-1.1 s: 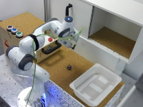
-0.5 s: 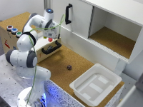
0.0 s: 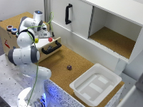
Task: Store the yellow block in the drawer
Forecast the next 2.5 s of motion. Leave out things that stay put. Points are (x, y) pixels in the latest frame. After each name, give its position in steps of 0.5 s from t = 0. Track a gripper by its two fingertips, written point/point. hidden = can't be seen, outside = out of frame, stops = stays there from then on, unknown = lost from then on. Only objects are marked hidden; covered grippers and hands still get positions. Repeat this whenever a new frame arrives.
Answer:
yellow block: (36, 40) (37, 41) (38, 43) stops
gripper: (39, 38)/(36, 38) (41, 41)/(38, 42) (40, 36)/(36, 38) (43, 31)/(35, 34) (51, 35)/(43, 34) (58, 41)/(52, 38)

